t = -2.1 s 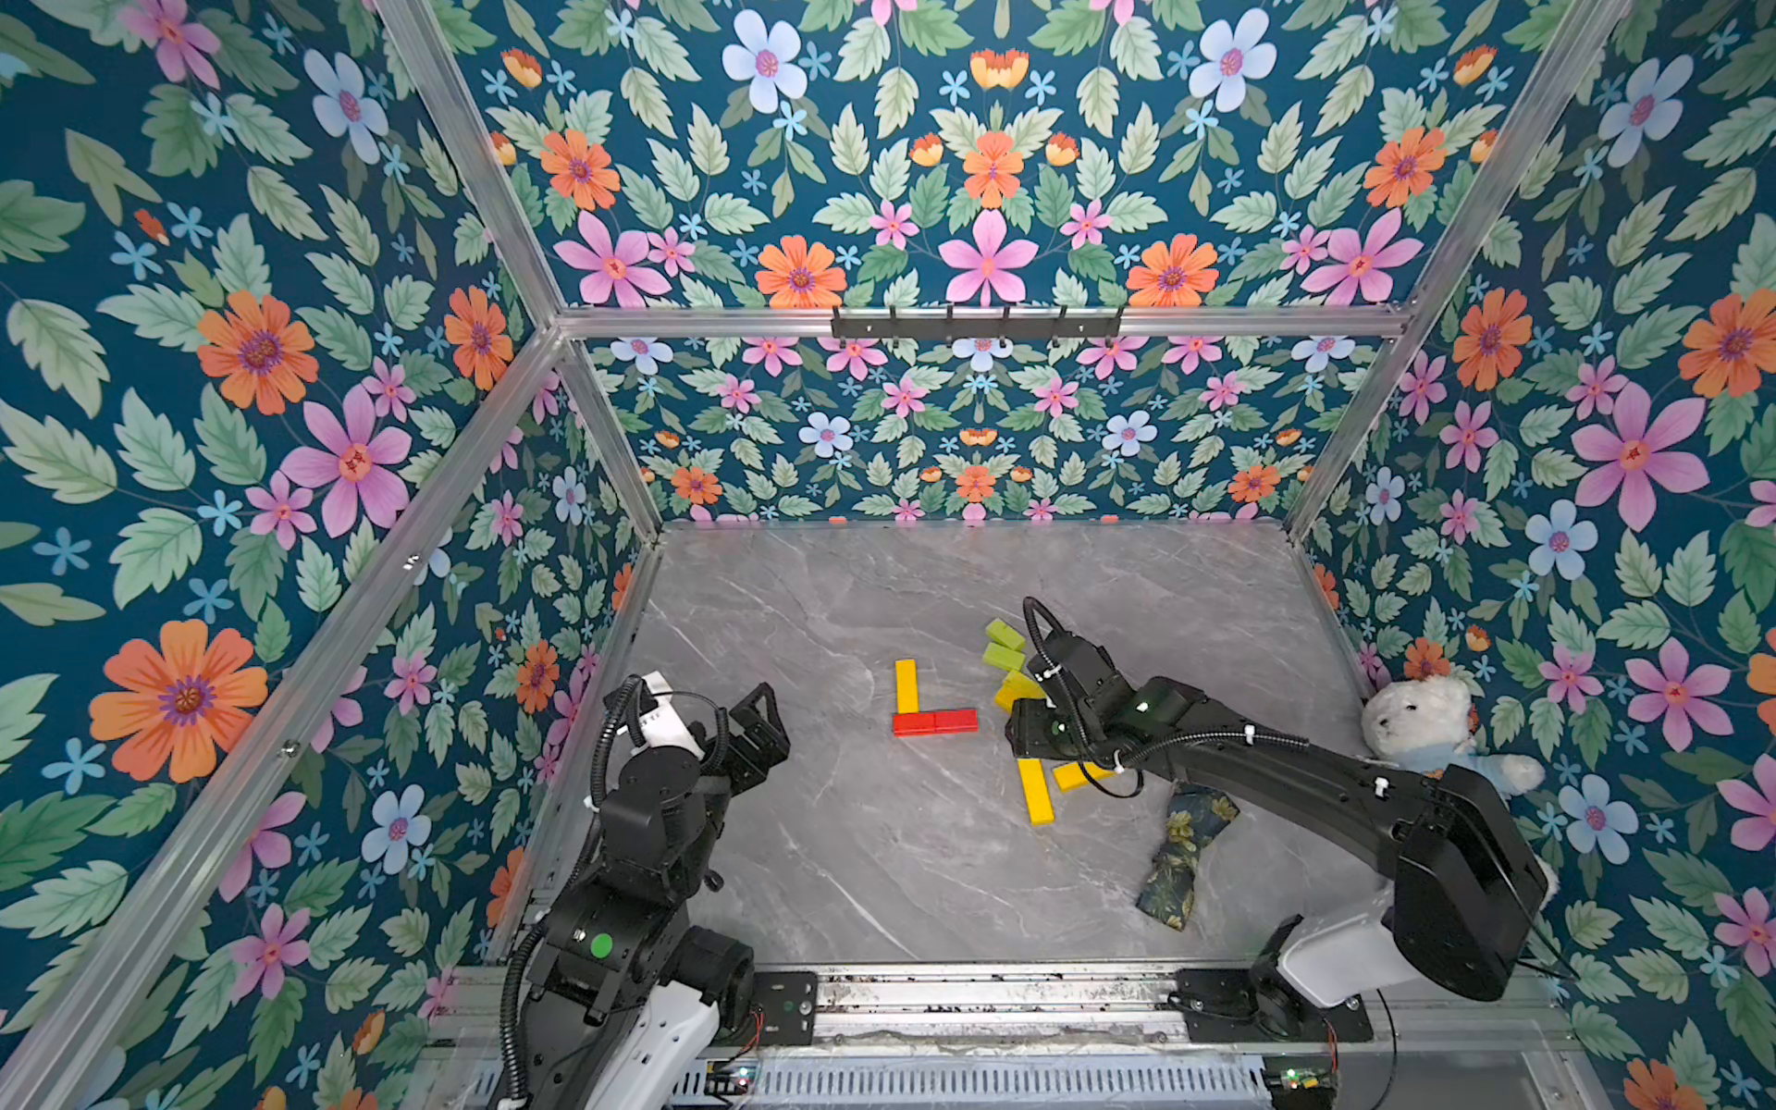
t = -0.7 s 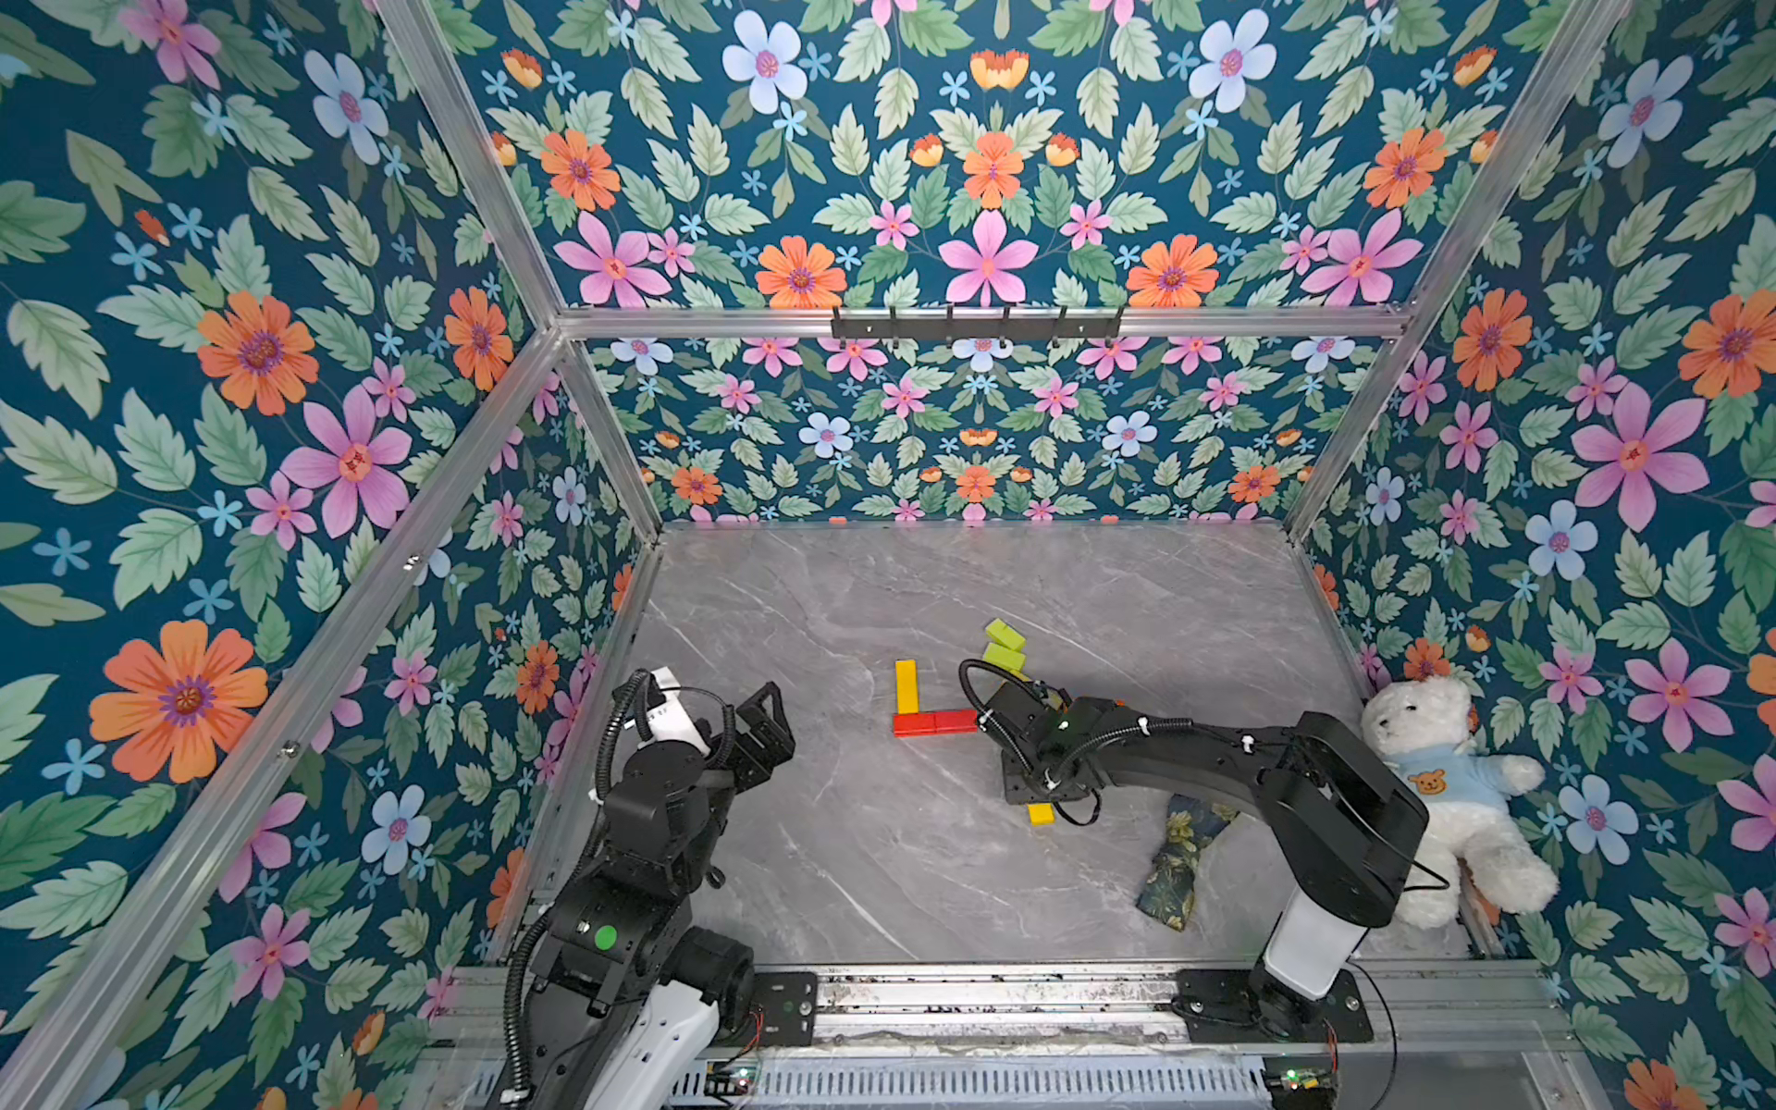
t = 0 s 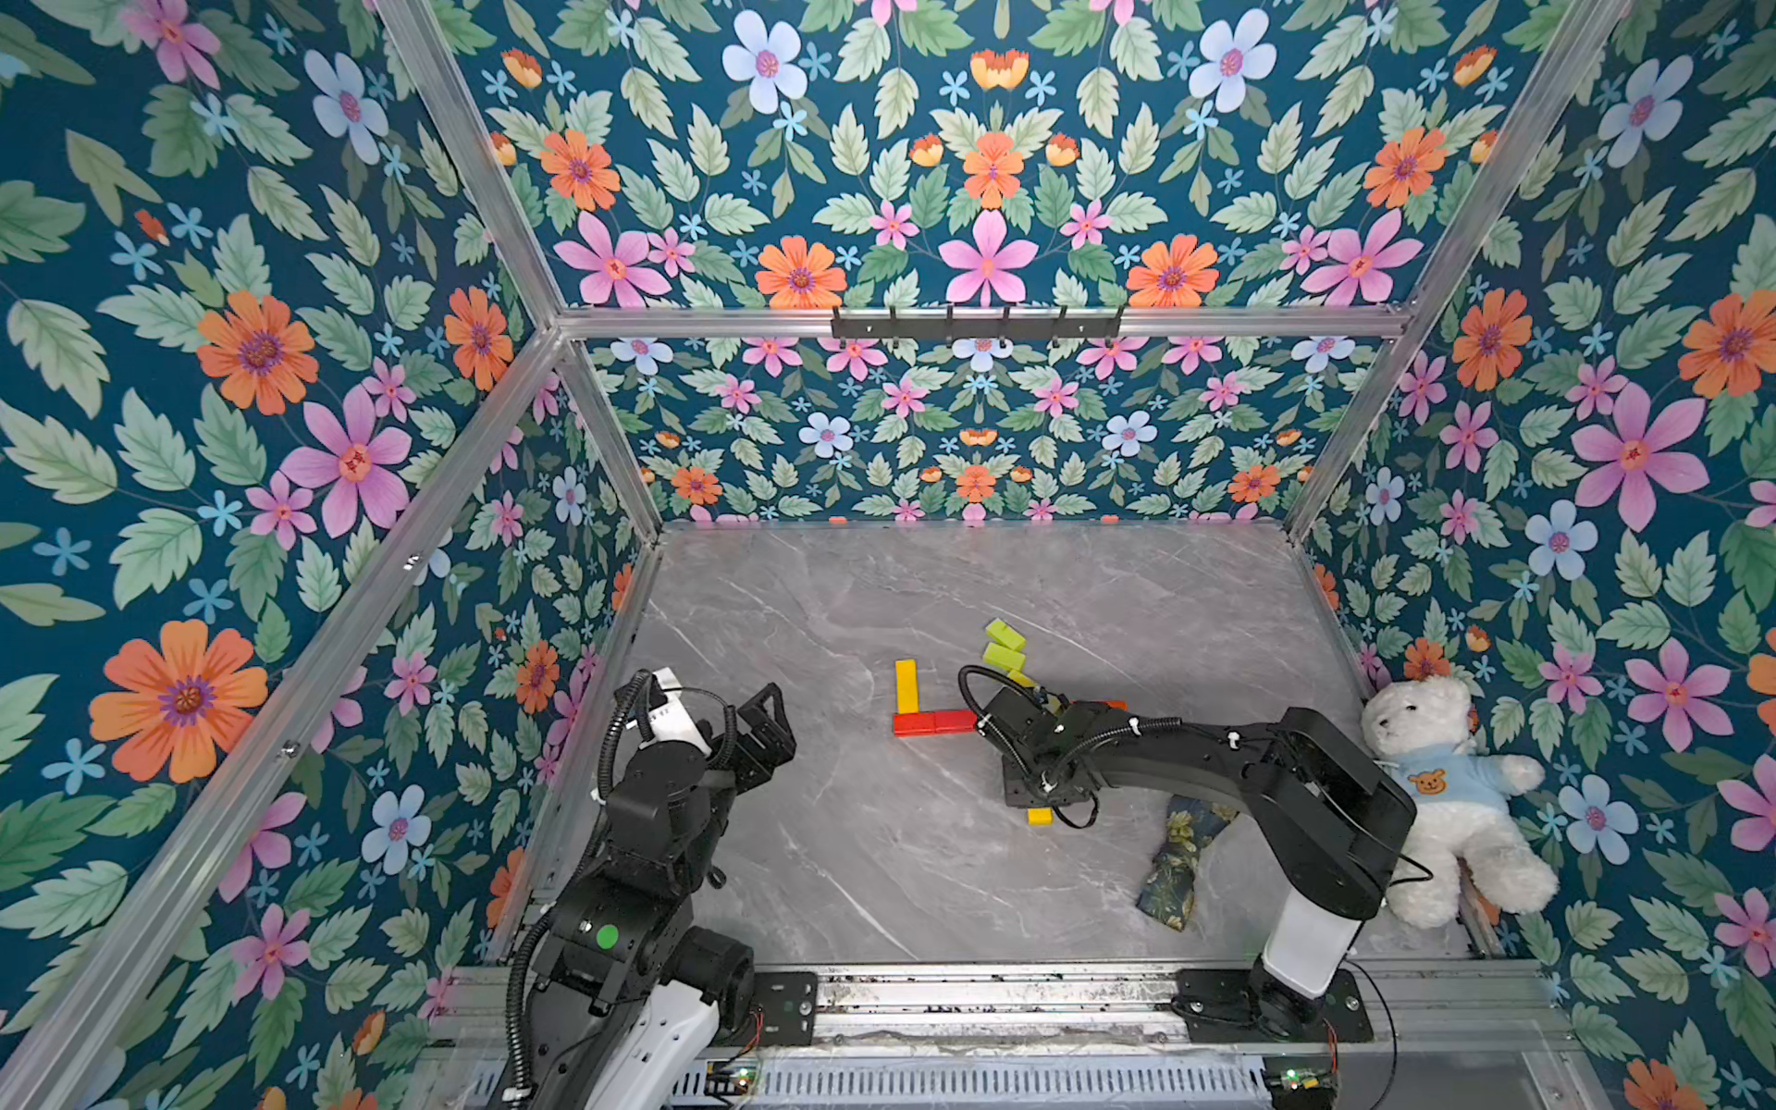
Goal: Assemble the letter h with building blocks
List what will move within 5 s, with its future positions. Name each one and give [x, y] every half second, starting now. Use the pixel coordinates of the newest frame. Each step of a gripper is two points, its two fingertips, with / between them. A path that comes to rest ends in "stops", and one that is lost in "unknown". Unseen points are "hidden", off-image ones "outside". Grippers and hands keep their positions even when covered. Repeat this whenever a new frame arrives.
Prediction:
long yellow block: [1035, 791] [967, 804] [925, 803] [918, 790] [910, 777] stops
right gripper: [1018, 794]/[1052, 791] [951, 805]/[984, 804] [909, 803]/[942, 803] [901, 790]/[934, 790] [894, 777]/[927, 777] stops

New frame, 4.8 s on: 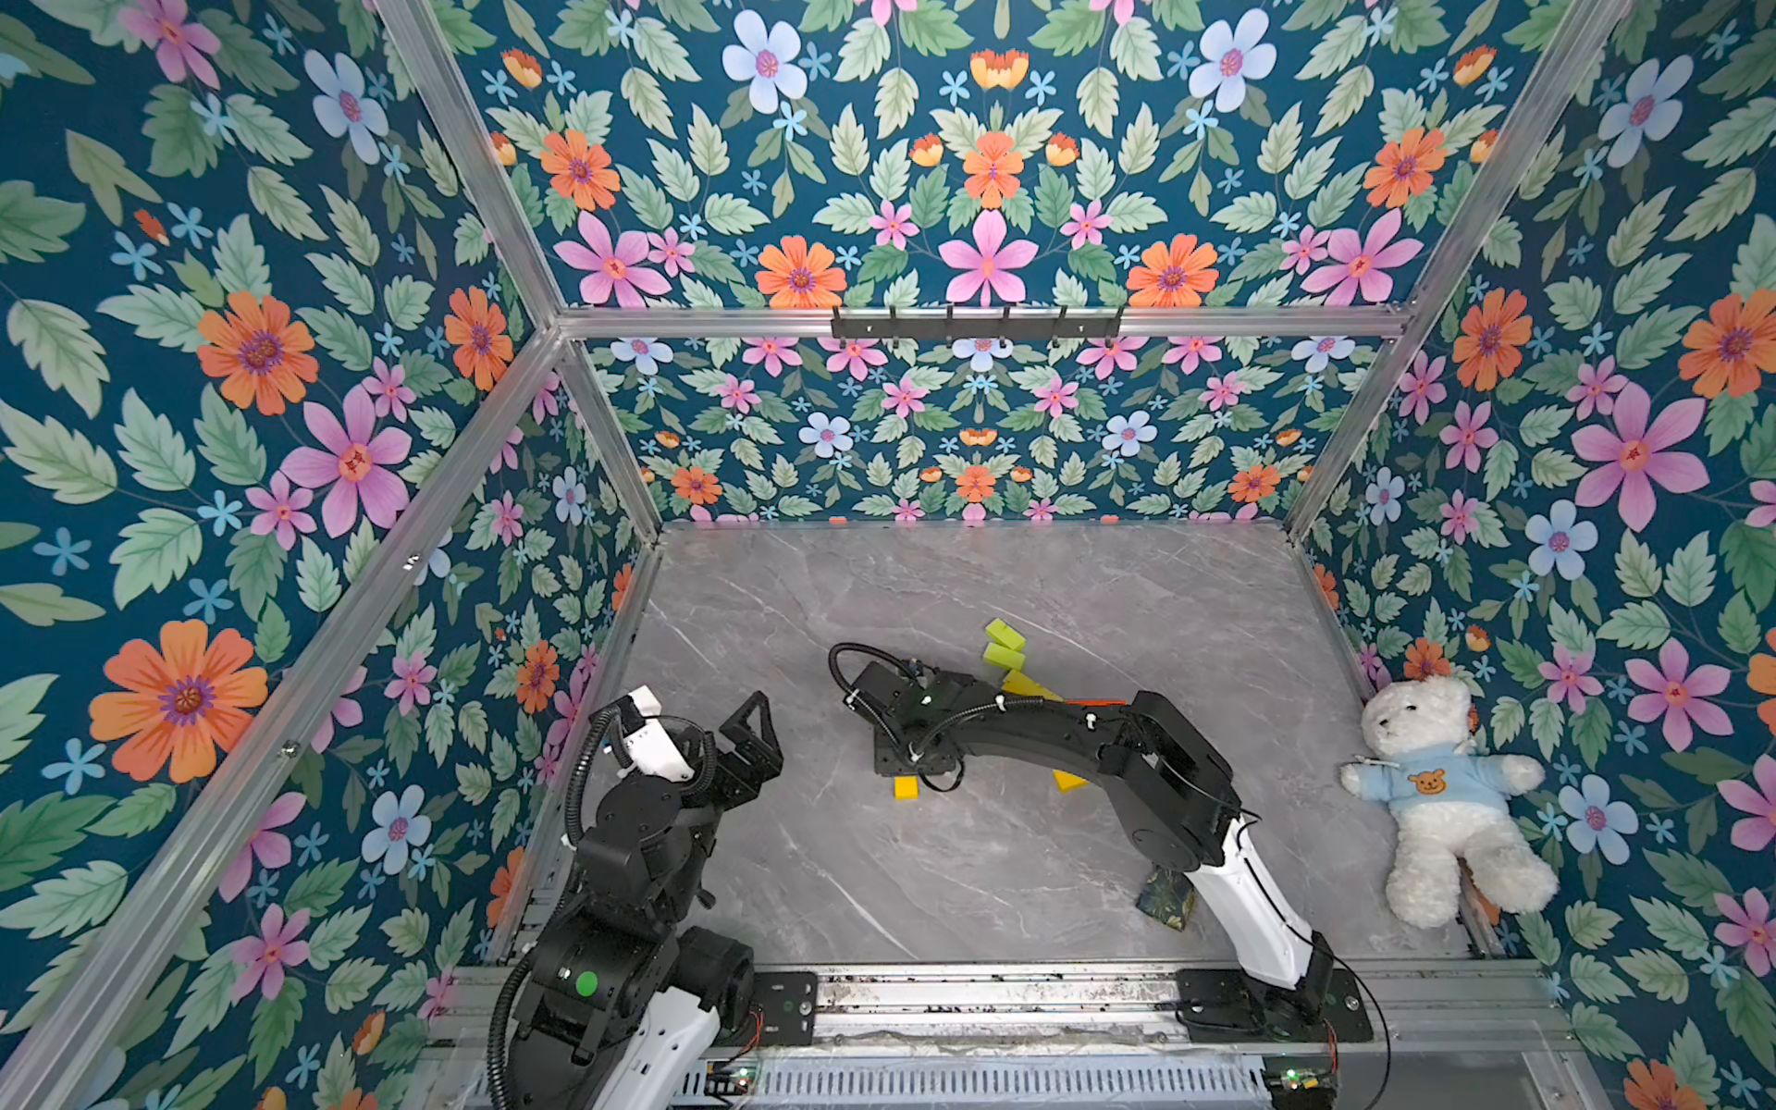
long yellow block: [1085, 771] [1085, 771] [1085, 771] [1085, 771] [1090, 775] [1082, 777] [1025, 777] [968, 777] stops
right gripper: [888, 766]/[924, 766] [885, 763]/[924, 763] [946, 738]/[982, 741] [1079, 746]/[1107, 774] [1079, 754]/[1109, 779] [1068, 762]/[1099, 781] [1011, 769]/[1042, 775] [955, 777]/[985, 769] stops

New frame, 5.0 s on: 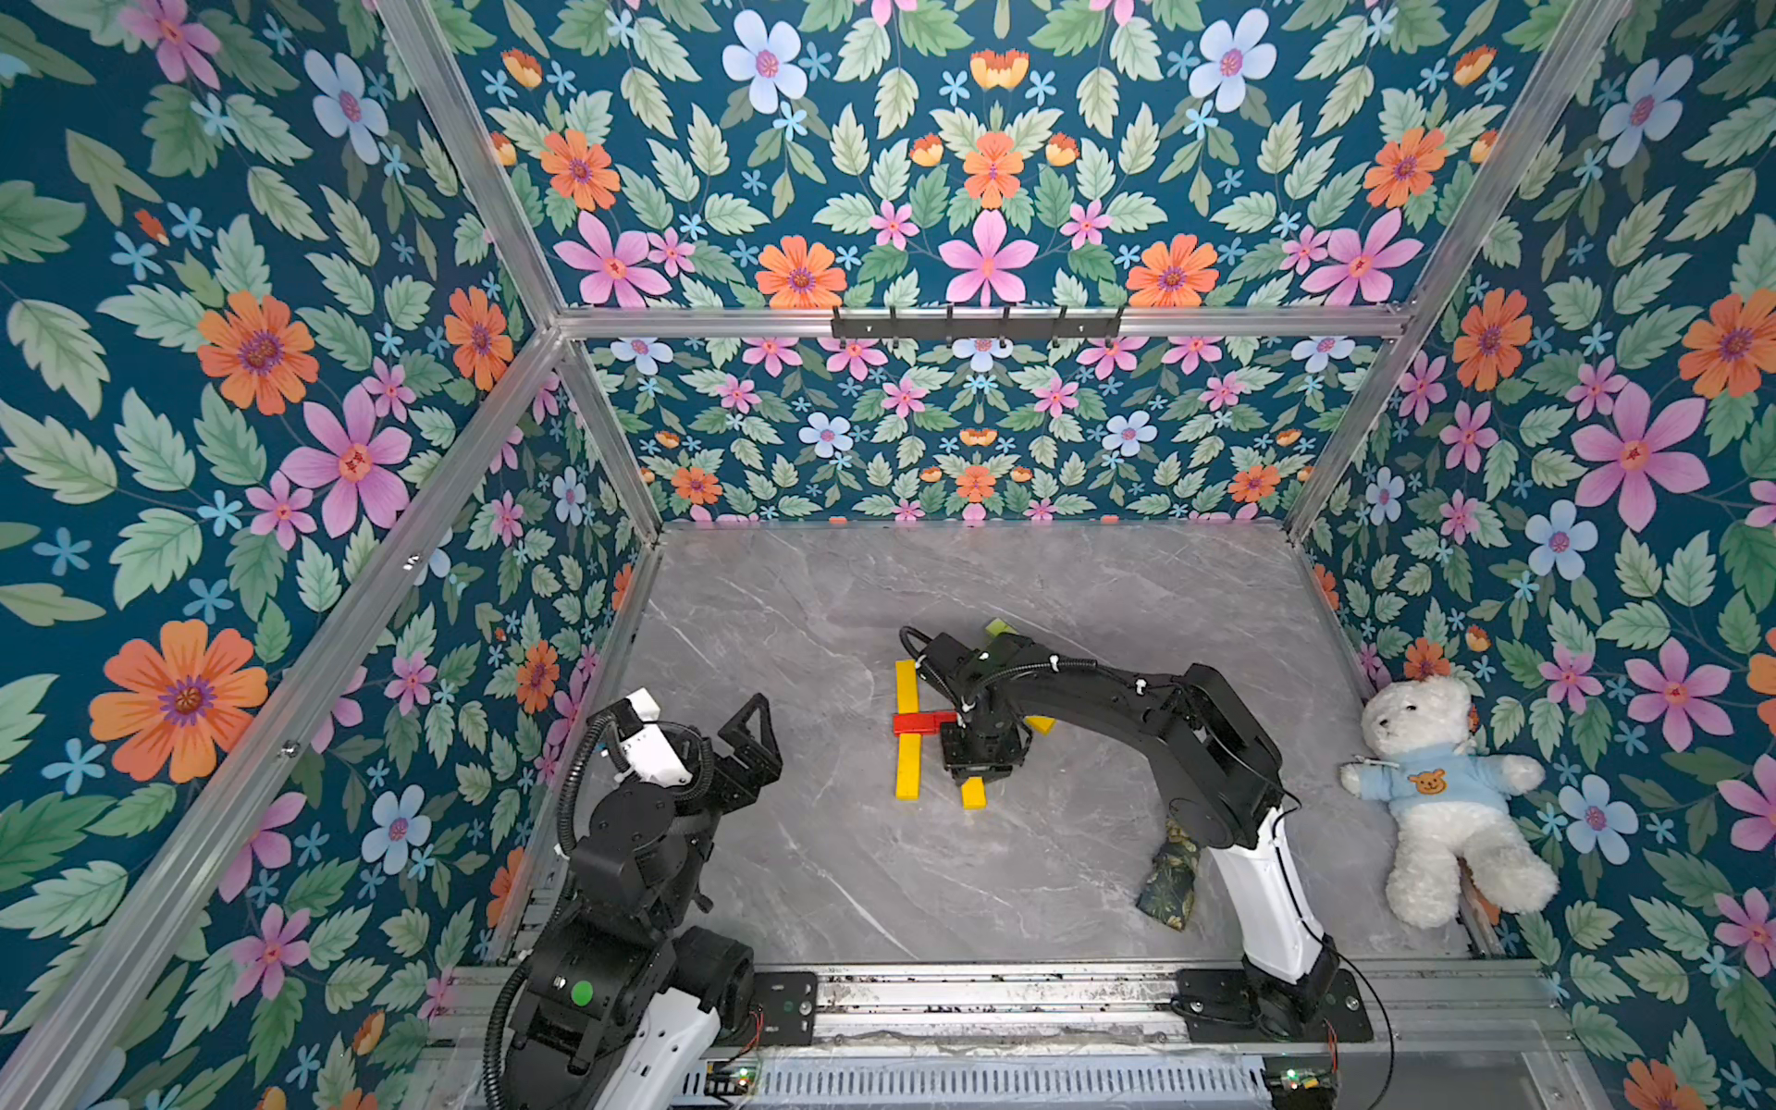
right gripper: [955, 771]/[988, 769] [955, 767]/[988, 765] [955, 764]/[988, 761] [955, 761]/[988, 759] [954, 758]/[988, 755] [952, 755]/[988, 752] [952, 752]/[990, 749] [952, 748]/[992, 746] [955, 734]/[995, 733] [974, 705]/[1012, 706] [1010, 682]/[1043, 688]

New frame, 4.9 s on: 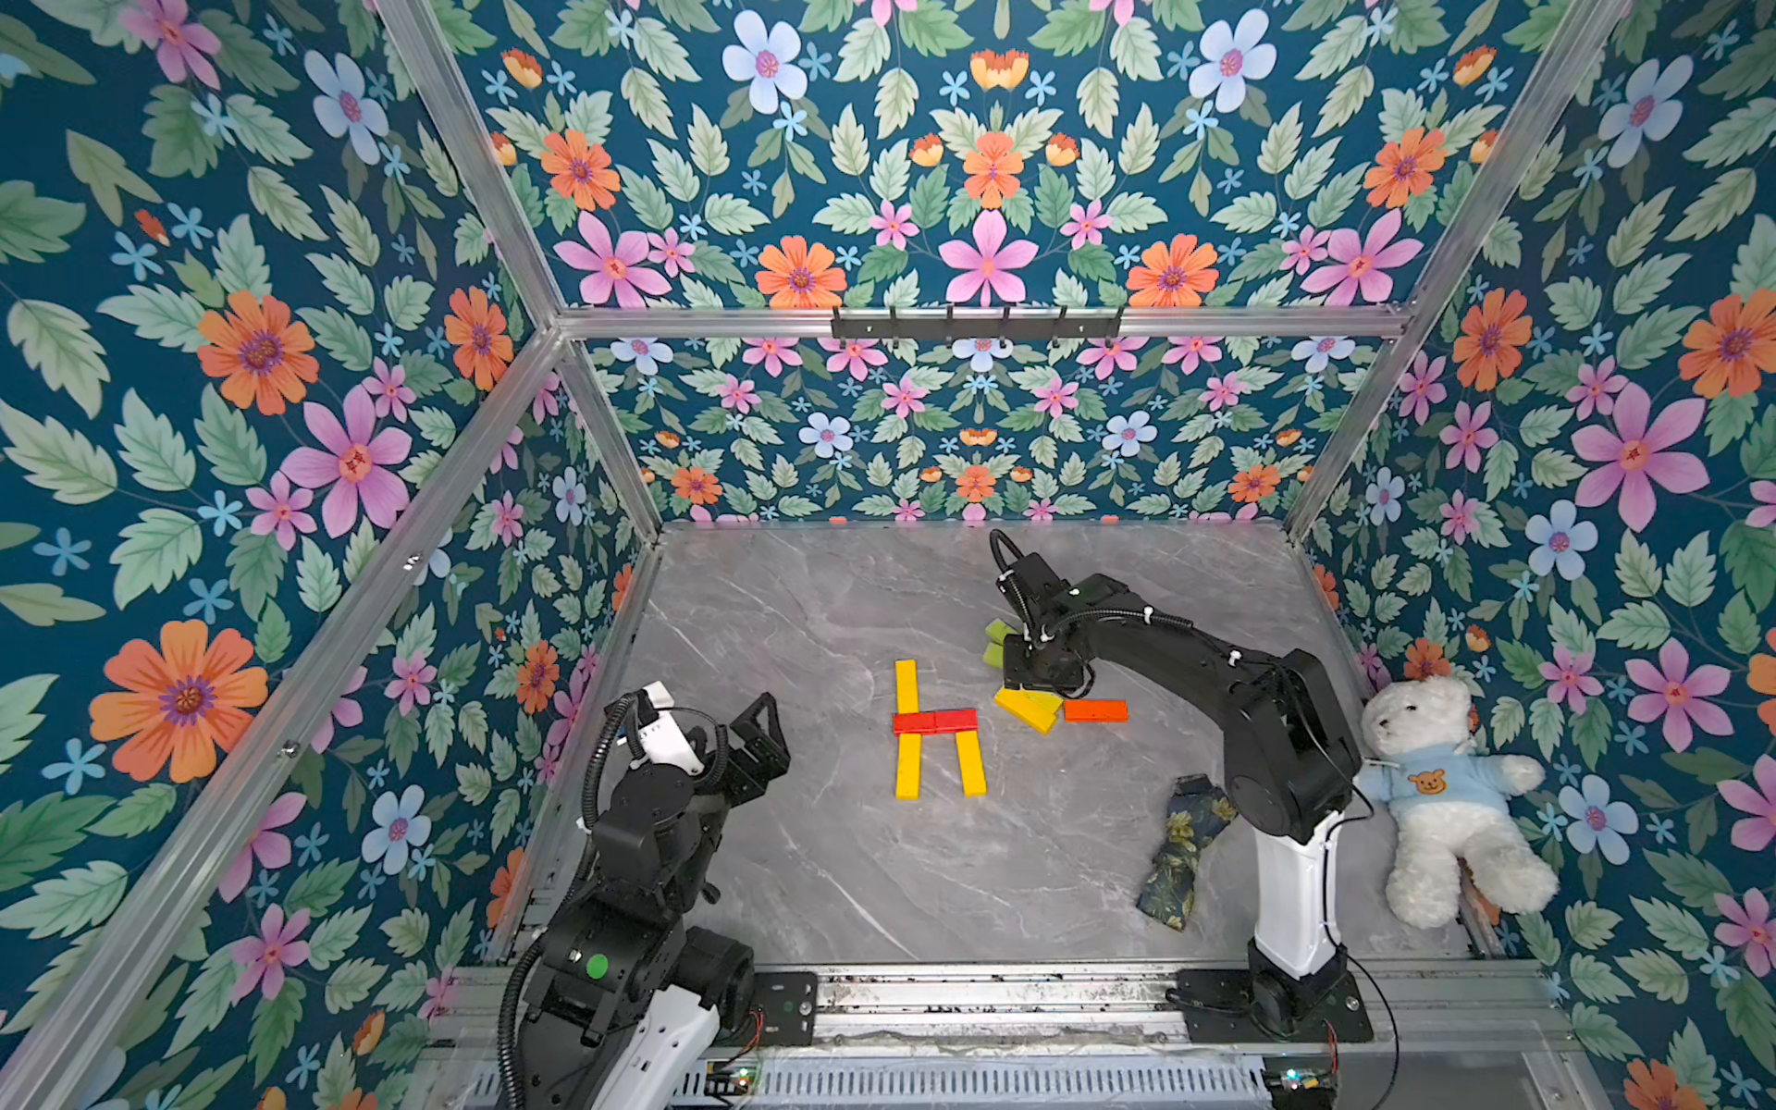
long lime-yellow block: [1035, 691] [1035, 691] [1035, 691] hidden hidden hidden hidden hidden [1099, 677] stops

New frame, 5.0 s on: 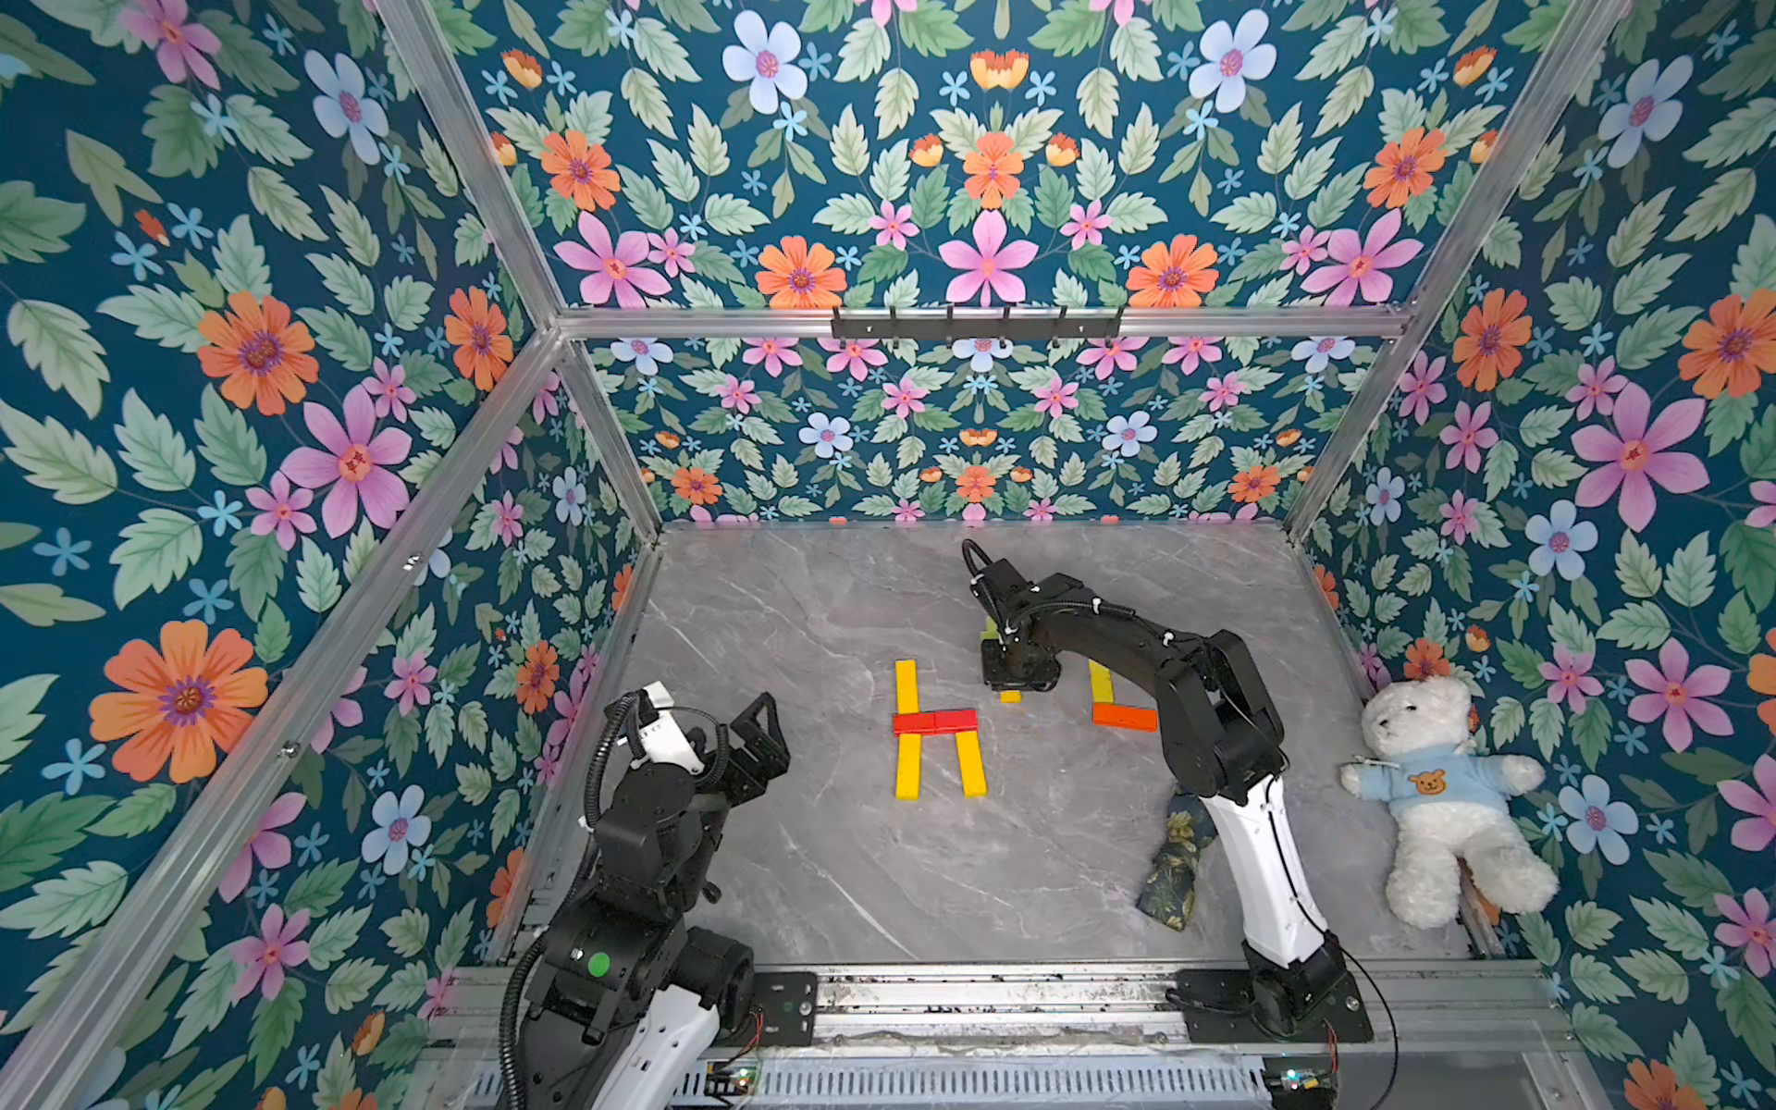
right gripper: [993, 685]/[1027, 685] [1002, 697]/[1035, 697] [996, 688]/[1032, 688] [987, 665]/[1023, 667] [979, 646]/[1015, 649] [977, 641]/[1013, 647] [977, 634]/[1013, 640] [996, 674]/[1032, 678] [1019, 725]/[1055, 728] [1015, 745]/[1053, 748] [1010, 738]/[1048, 741]

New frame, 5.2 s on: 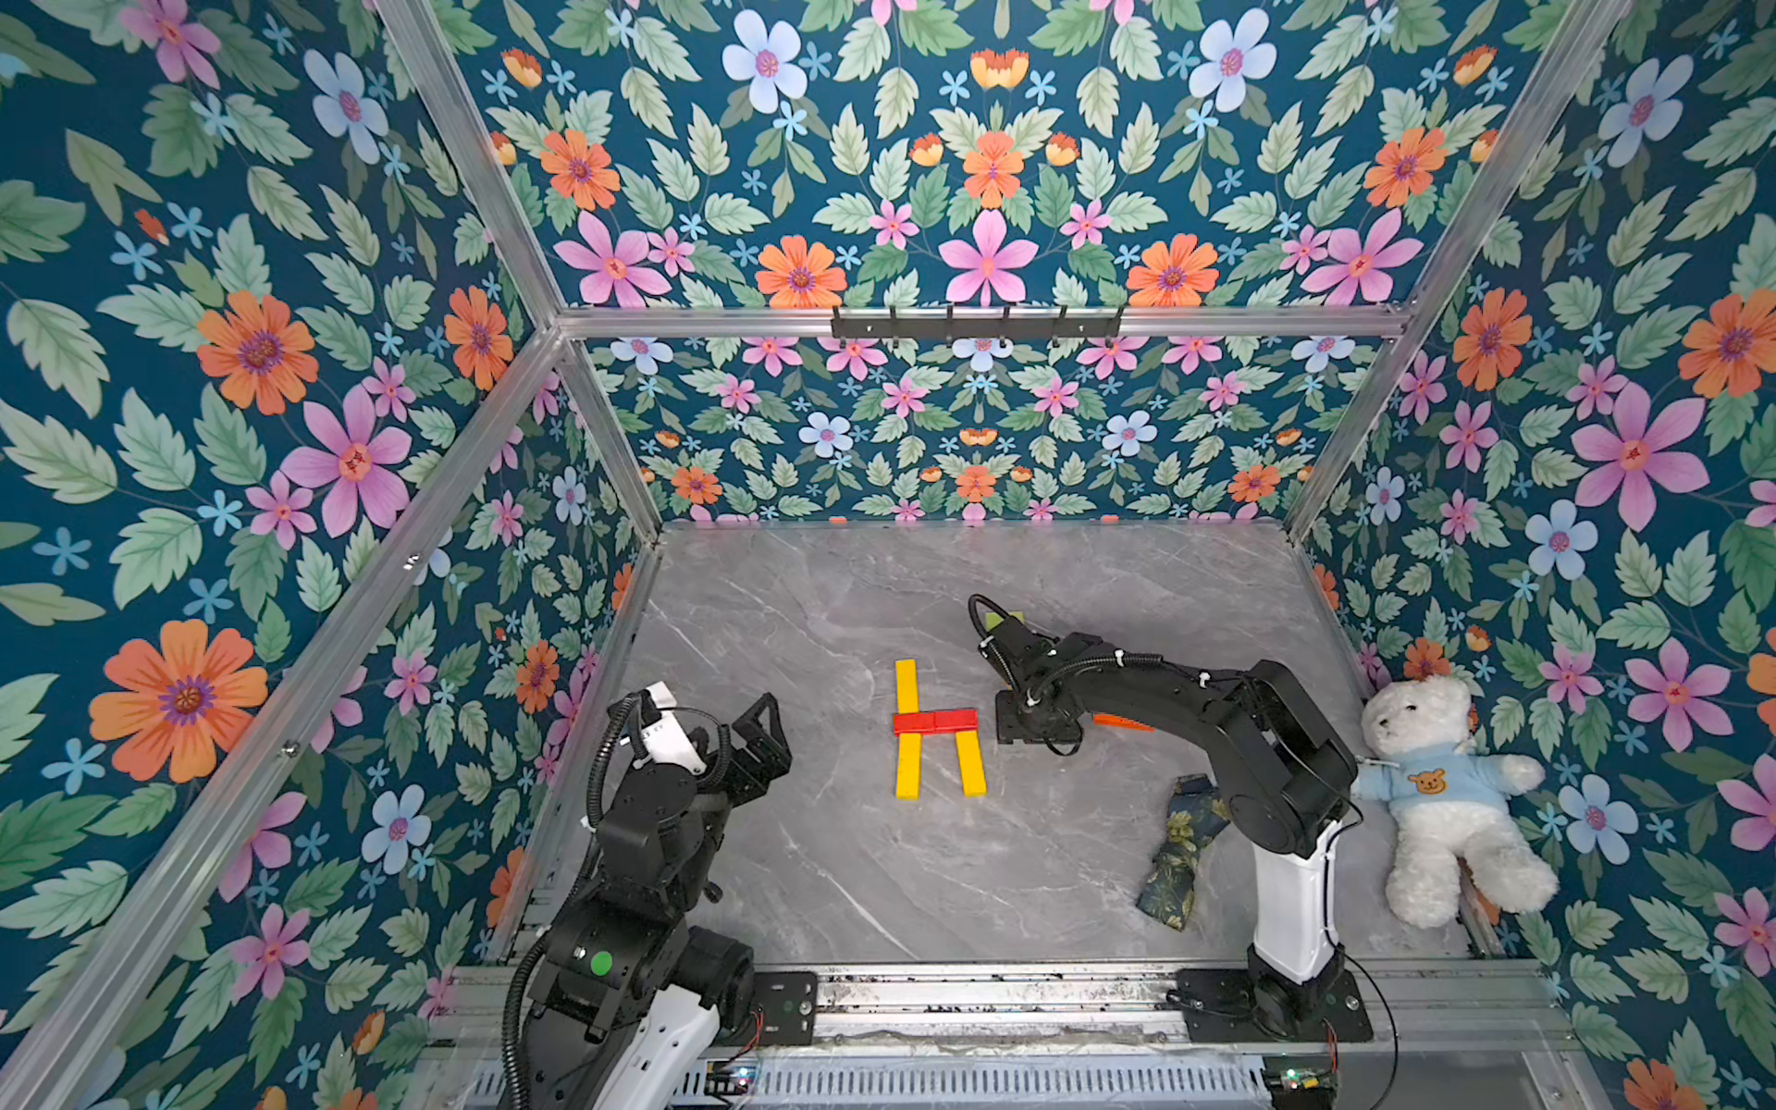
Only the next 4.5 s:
right gripper: [1007, 733]/[1046, 735] [1006, 734]/[1047, 736] [1005, 730]/[1049, 733] [997, 698]/[1041, 702] [988, 659]/[1030, 664] [982, 634]/[1023, 639] [980, 630]/[1021, 635] [984, 620]/[1024, 626] [988, 610]/[1027, 616] [1018, 663]/[1057, 669]

